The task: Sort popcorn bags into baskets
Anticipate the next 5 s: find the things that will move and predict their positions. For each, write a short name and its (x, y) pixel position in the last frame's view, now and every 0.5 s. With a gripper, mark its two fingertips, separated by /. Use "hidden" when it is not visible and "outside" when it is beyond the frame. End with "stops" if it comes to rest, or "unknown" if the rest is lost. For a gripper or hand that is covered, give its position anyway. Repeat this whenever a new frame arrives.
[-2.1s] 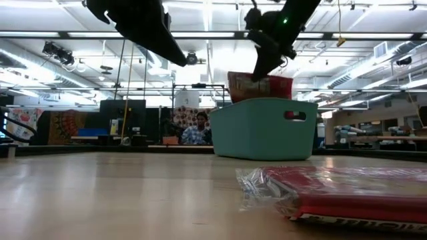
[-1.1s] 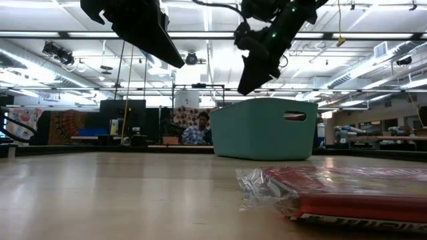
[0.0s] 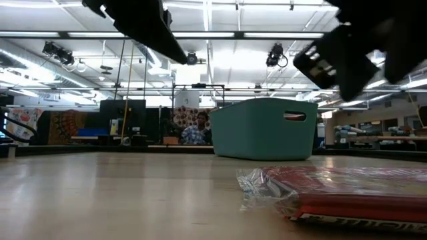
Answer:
red popcorn bag: (357, 195) (337, 189) (274, 167) (274, 167) (286, 167) (293, 168) (292, 167) (295, 104) (258, 51) (246, 80) (253, 112)
robot's left gripper: (185, 62)/(184, 61) (197, 45)/(196, 40) (217, 83)/(217, 80) (228, 149)/(229, 151) (229, 165)/(231, 168) (234, 163)/(236, 165) (233, 166)/(234, 168) (221, 52)/(219, 45) (217, 48)/(216, 41) stops
robot's right gripper: (388, 74)/(349, 92) (382, 184)/(346, 182) (271, 148)/(266, 146) (277, 126)/(270, 123) (293, 135)/(281, 129) (289, 174)/(279, 159) (290, 176)/(289, 174) (299, 85)/(299, 85) (250, 27)/(250, 27) (244, 68)/(244, 68) (236, 91)/(239, 91)

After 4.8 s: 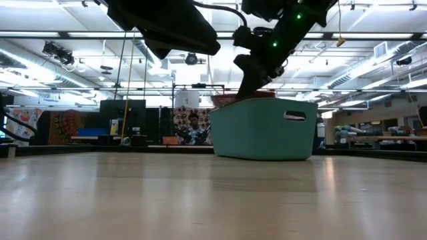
red popcorn bag: (245, 109) (266, 118) stops
red popcorn bag: hidden hidden hidden hidden hidden (302, 180) (300, 180) (299, 179) (305, 170) (297, 149) (278, 122)
robot's left gripper: (217, 49)/(216, 42) (217, 49)/(216, 42) (217, 49)/(216, 42) (218, 52)/(216, 46) (220, 56)/(219, 50) (221, 56)/(220, 51) (243, 116)/(244, 113) (237, 175)/(238, 177) (241, 171)/(242, 172) (244, 26)/(241, 10) (242, 46)/(242, 35)
robot's right gripper: (239, 96)/(240, 96) (244, 65)/(246, 68) (403, 48)/(385, 64) outside outside (356, 130)/(337, 129) (390, 165)/(352, 155) (381, 182)/(320, 153) (352, 173)/(347, 171) (336, 93)/(335, 93) (306, 59)/(306, 59)

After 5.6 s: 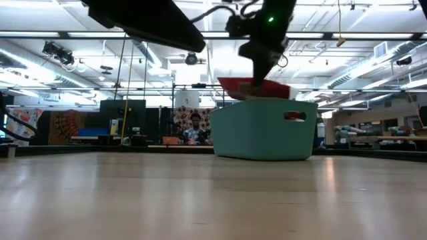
red popcorn bag: (256, 91) (254, 106) (254, 113) (254, 113) (254, 113) (254, 114) (260, 117) stops
robot's left gripper: (203, 47)/(203, 44) (187, 46)/(186, 43) (187, 37)/(185, 33) (193, 42)/(192, 39) (197, 48)/(196, 45) (197, 48)/(195, 45) (196, 47)/(195, 43) (197, 45)/(196, 41) (194, 50)/(192, 46) (193, 47)/(190, 44) (165, 21)/(163, 18)
robot's right gripper: (258, 84)/(258, 84) (237, 95)/(241, 96) (238, 75)/(241, 77) (258, 99)/(254, 98) (253, 116)/(251, 115) (253, 114)/(256, 115) (234, 86)/(235, 87) (232, 112)/(234, 112) (236, 92)/(238, 92) (253, 83)/(253, 83) (266, 69)/(266, 70)

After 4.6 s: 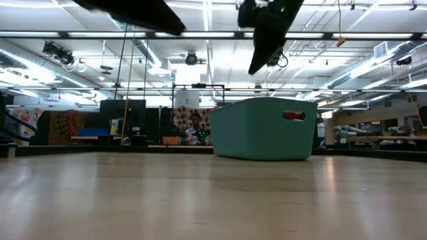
robot's left gripper: (184, 33)/(182, 30) (163, 29)/(162, 28) (139, 34)/(139, 34) (114, 48)/(114, 48) (106, 50)/(106, 49) (105, 57)/(105, 56) stops
robot's right gripper: (252, 75)/(252, 75) (274, 69)/(273, 70) (300, 46)/(299, 48) (319, 51)/(318, 53) (334, 51)/(333, 53) (341, 52)/(339, 55) stops

